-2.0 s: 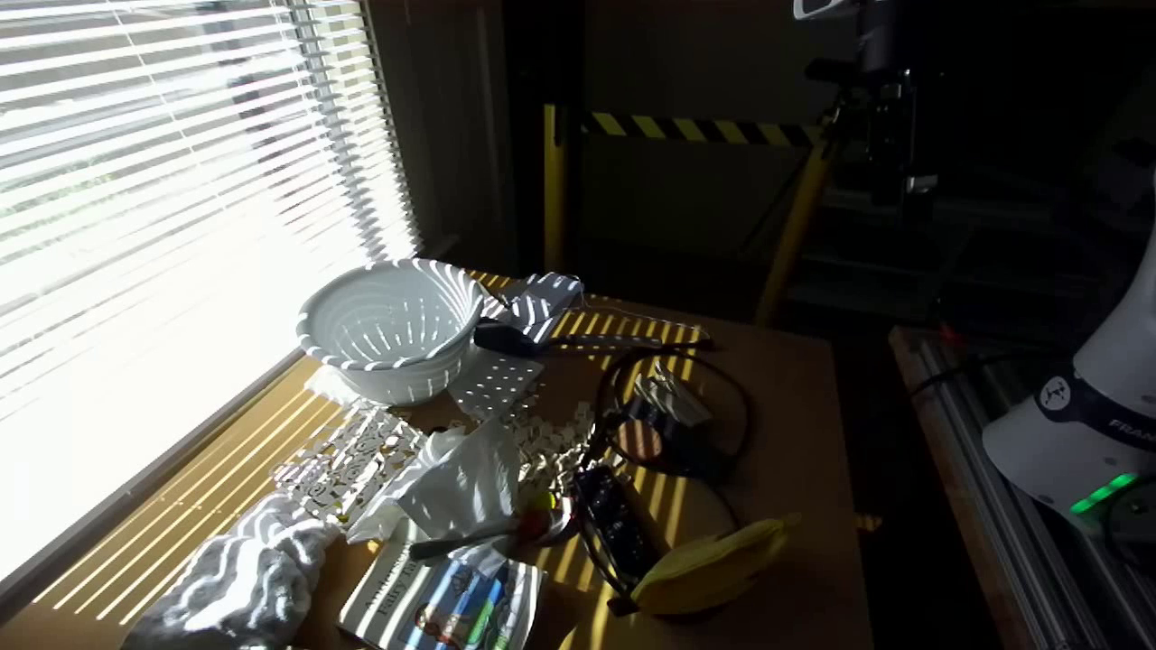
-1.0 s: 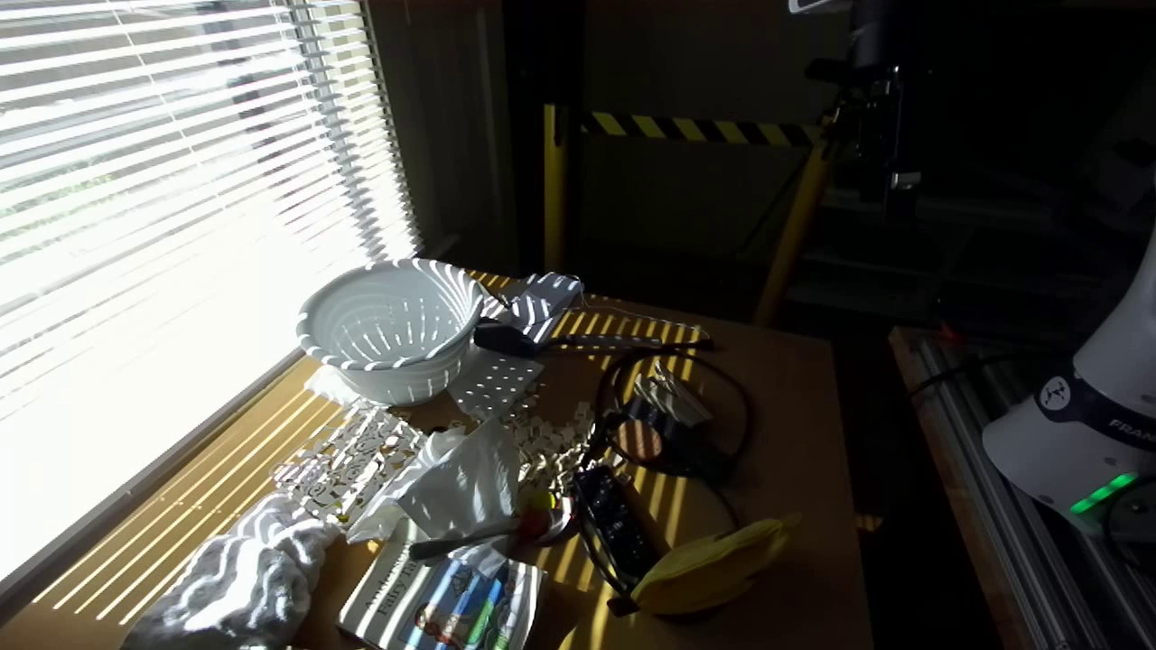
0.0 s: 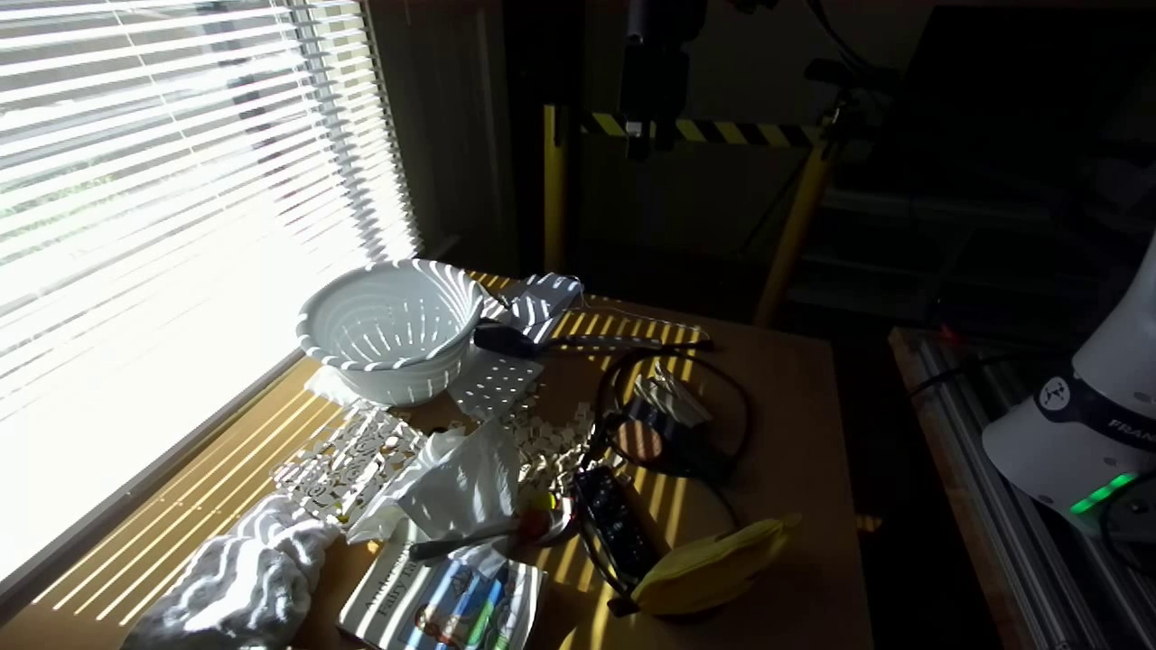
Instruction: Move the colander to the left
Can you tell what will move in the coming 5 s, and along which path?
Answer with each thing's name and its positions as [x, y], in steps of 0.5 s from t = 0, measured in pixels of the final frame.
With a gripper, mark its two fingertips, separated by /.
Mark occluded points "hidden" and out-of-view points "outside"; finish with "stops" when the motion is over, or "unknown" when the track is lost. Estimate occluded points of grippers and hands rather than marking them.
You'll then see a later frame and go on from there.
white plastic colander: [392, 330] [392, 330] [392, 330] [392, 330] [392, 330] [392, 330] [393, 330] [396, 328] [400, 326] [398, 320] [407, 295]
gripper: [664, 150]/[639, 159] [634, 161]/[605, 171] [607, 169]/[566, 176] [541, 216]/[488, 223] [526, 263]/[472, 274] [520, 267]/[466, 276] [504, 282]/[450, 284] [514, 305]/[468, 313] [501, 314]/[481, 318] [481, 305]/[477, 305] [482, 272]/[479, 273]

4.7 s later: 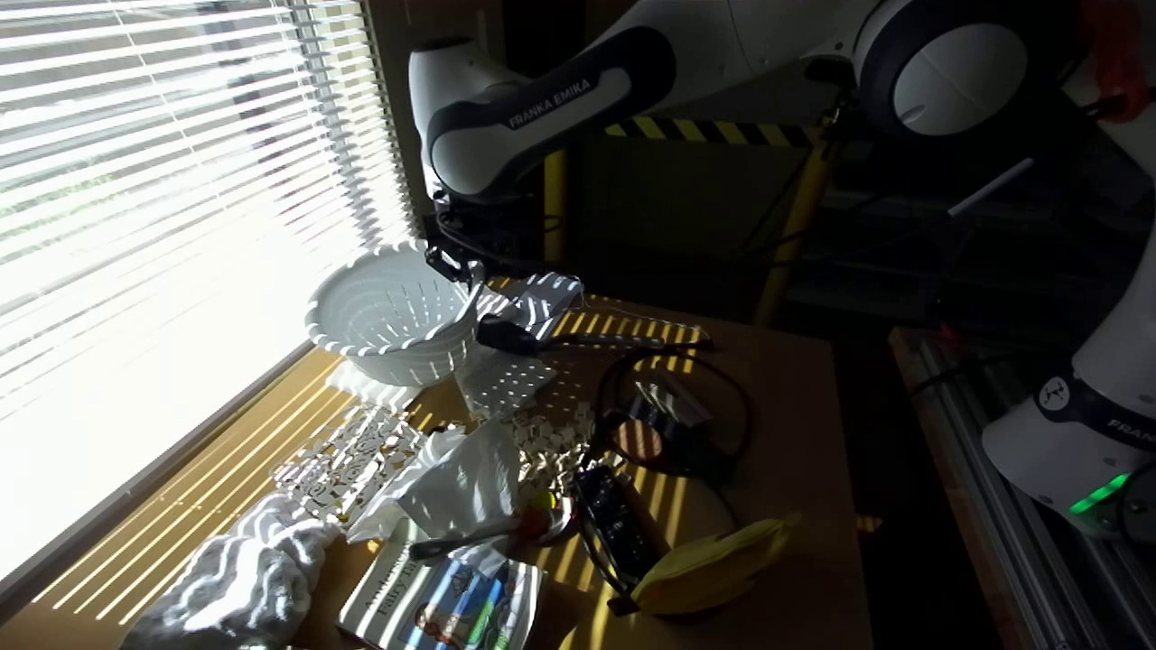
white plastic colander: [394, 314] [415, 288] [468, 294] [541, 313] [643, 301] [733, 286] [753, 269] [657, 283] [561, 297] [479, 319] [453, 369]
gripper: [478, 295]/[475, 296] [490, 261]/[487, 263] [529, 265]/[527, 267] [604, 296]/[601, 297] [710, 292]/[707, 292] [808, 280]/[804, 280] [829, 261]/[825, 261] [747, 243]/[743, 243] [628, 219]/[624, 220] [558, 280]/[555, 282] [553, 294]/[550, 296]

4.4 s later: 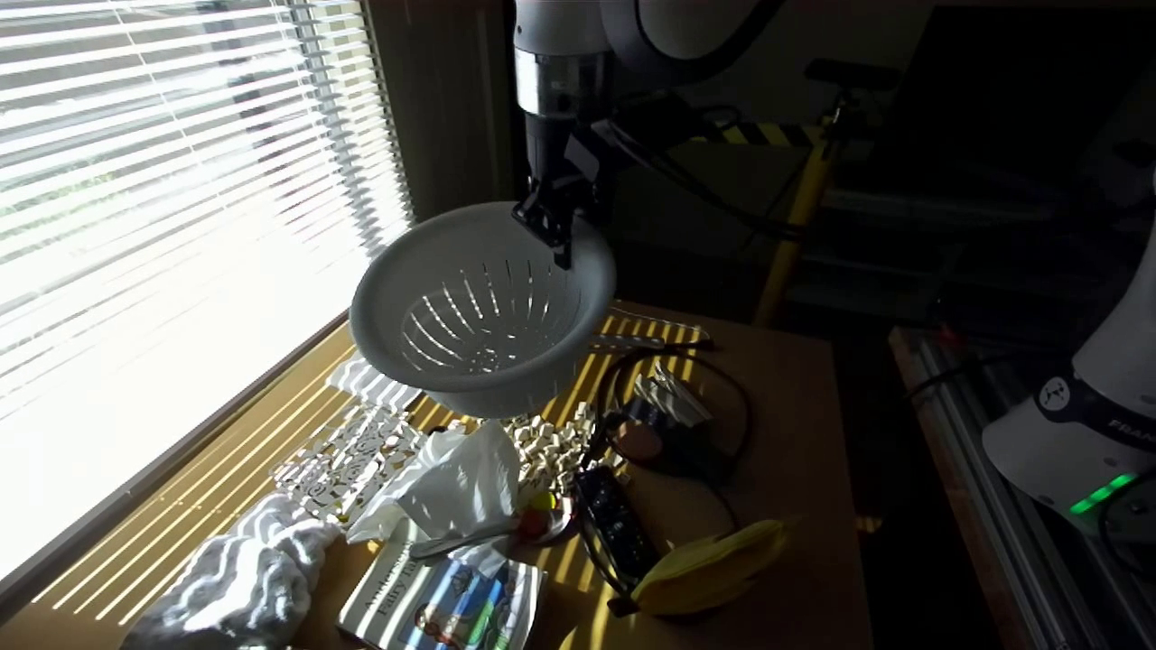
white plastic colander: [484, 309] [458, 359] [425, 415] [361, 503] [371, 549] [373, 567] [388, 563] [389, 562] [367, 572] [346, 581] [354, 568]
gripper: [566, 262]/[563, 264] [554, 293]/[551, 296] [492, 330]/[489, 333] [407, 391]/[406, 395] [393, 444]/[393, 448] [371, 471]/[373, 475] [364, 494]/[366, 498] [392, 455]/[393, 458] [355, 467]/[357, 471] [313, 498]/[316, 502] [331, 493]/[333, 497]

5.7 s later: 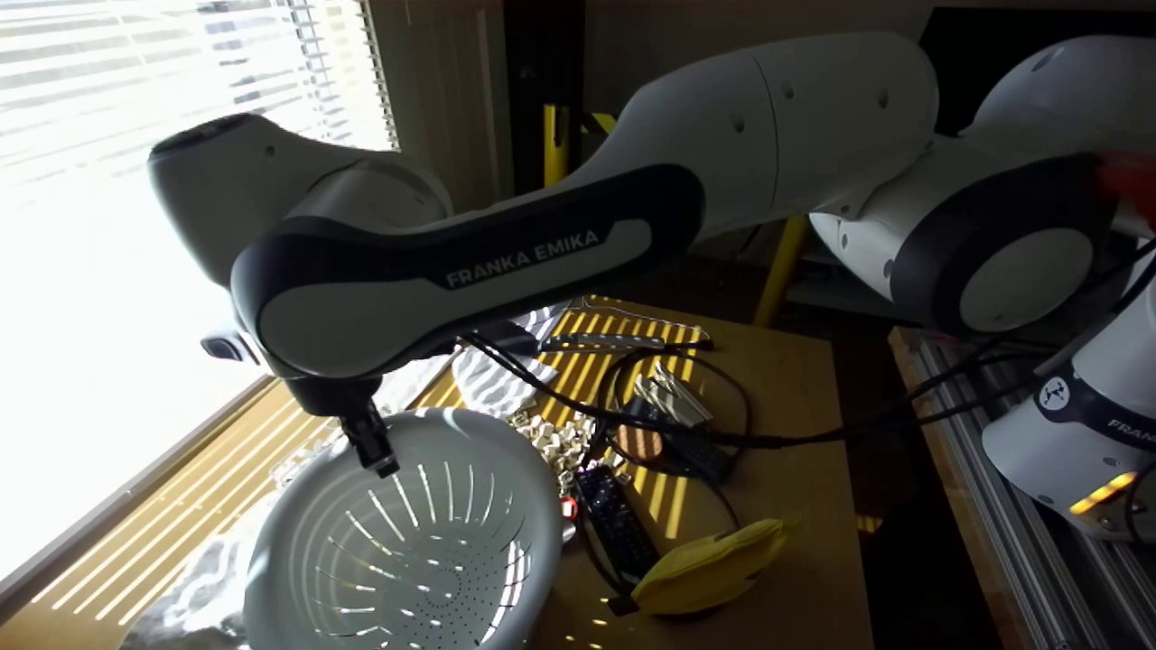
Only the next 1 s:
gripper: [390, 462]/[391, 465] [389, 441]/[398, 467] [370, 361]/[388, 417]

